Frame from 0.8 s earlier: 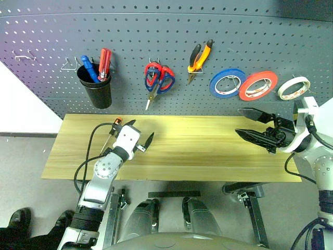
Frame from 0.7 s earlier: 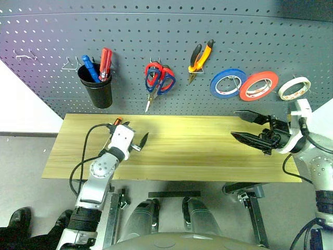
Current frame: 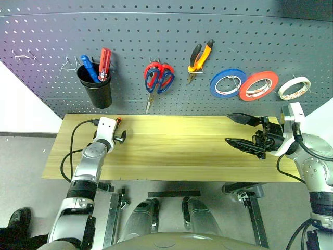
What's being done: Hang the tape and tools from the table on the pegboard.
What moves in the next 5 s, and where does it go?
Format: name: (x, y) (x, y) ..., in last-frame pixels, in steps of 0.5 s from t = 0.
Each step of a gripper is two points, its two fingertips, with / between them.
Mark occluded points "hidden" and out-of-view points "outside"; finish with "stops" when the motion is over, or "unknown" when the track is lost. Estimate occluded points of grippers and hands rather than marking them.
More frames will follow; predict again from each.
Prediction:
orange and black screwdriver: (111, 133) (111, 133) (108, 129) (106, 127) (106, 128) (108, 130) (106, 137) (109, 141) (111, 135) (110, 97) (107, 54)
left gripper: (103, 127)/(126, 130) (89, 127)/(113, 131) (94, 123)/(116, 128) (96, 120)/(116, 124) (106, 120)/(113, 123) (109, 121)/(114, 123) (108, 128)/(113, 130) (111, 132)/(116, 135) (115, 126)/(121, 129) (113, 89)/(120, 93) (108, 45)/(116, 49)
right gripper: (227, 115)/(224, 139) (226, 118)/(224, 141) (230, 123)/(228, 148) (233, 128)/(232, 152) (236, 127)/(234, 151) (237, 123)/(235, 148) (236, 118)/(236, 143) (234, 115)/(235, 139) (232, 114)/(233, 137) (232, 110)/(231, 134) (232, 108)/(231, 131)

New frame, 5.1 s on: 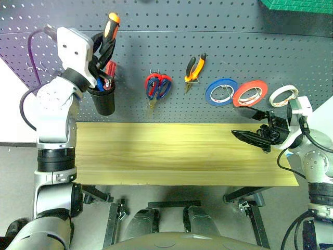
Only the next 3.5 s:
orange and black screwdriver: (106, 45) (106, 47) (102, 69) (101, 77) (103, 83) (109, 86) stops
left gripper: (107, 35)/(116, 40) (107, 36)/(115, 40) (102, 60)/(110, 66) (92, 69)/(108, 76) (82, 68)/(110, 77) (86, 49)/(116, 60) (117, 57)/(142, 71) (154, 136)/(164, 147)

